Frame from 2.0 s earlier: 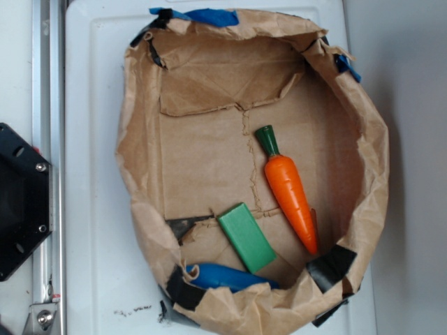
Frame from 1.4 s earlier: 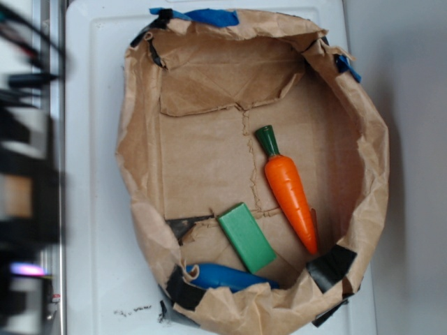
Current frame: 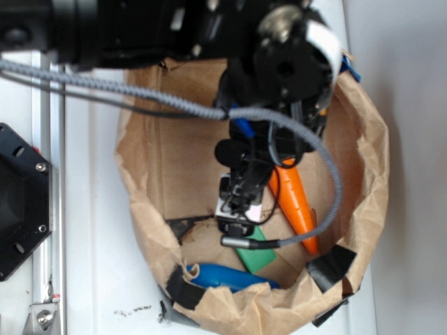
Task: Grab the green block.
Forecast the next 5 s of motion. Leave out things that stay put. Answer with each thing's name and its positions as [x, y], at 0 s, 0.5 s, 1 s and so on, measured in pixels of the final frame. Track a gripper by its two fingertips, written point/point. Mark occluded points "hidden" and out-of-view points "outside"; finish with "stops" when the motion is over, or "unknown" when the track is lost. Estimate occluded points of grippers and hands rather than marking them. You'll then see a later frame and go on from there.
green block: [247, 237] [247, 237] [247, 237] [248, 237] [254, 237] [254, 237] [254, 237] [255, 237] stops
robot's right gripper: [251, 135]/[243, 202] [235, 160]/[218, 221] [239, 159]/[223, 221] [236, 169]/[220, 227] [233, 182]/[223, 220] [229, 195]/[224, 213] [224, 181]/[219, 204] [263, 156]/[231, 213] [281, 170]/[241, 220] [287, 189]/[248, 233] [274, 187]/[235, 234]

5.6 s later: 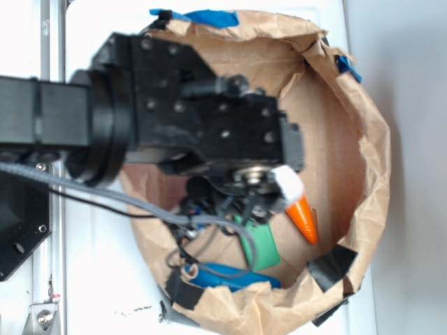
green block: [257, 239] [257, 239] [258, 237] [262, 236] [266, 237] [267, 240] [271, 249] [272, 254] [277, 238] [274, 210] [244, 157]
orange toy carrot: [285, 181] [289, 181] [297, 183] [302, 183] [303, 181] [313, 182] [326, 185] [328, 186] [324, 186] [320, 187] [318, 186]
blue plastic bottle: [233, 278] [233, 278] [233, 278] [233, 278] [233, 278] [233, 280] [237, 286] [240, 290] [241, 289] [240, 286] [240, 285]
robot's right gripper: [248, 162]/[205, 210] [239, 154]/[200, 200] [256, 184]/[217, 227] [272, 207]/[233, 253] [269, 204]/[228, 250] [274, 208]/[230, 251] [289, 234]/[241, 272] [287, 236]/[251, 269] [284, 228]/[253, 262] [277, 179]/[250, 219] [234, 125]/[213, 174]

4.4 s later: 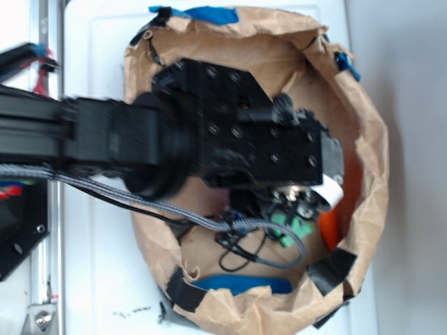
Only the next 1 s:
green block: [281, 221] [250, 167] [223, 117]
robot's right gripper: [280, 190]/[252, 229] [245, 134]/[222, 180] [201, 89]/[197, 146]

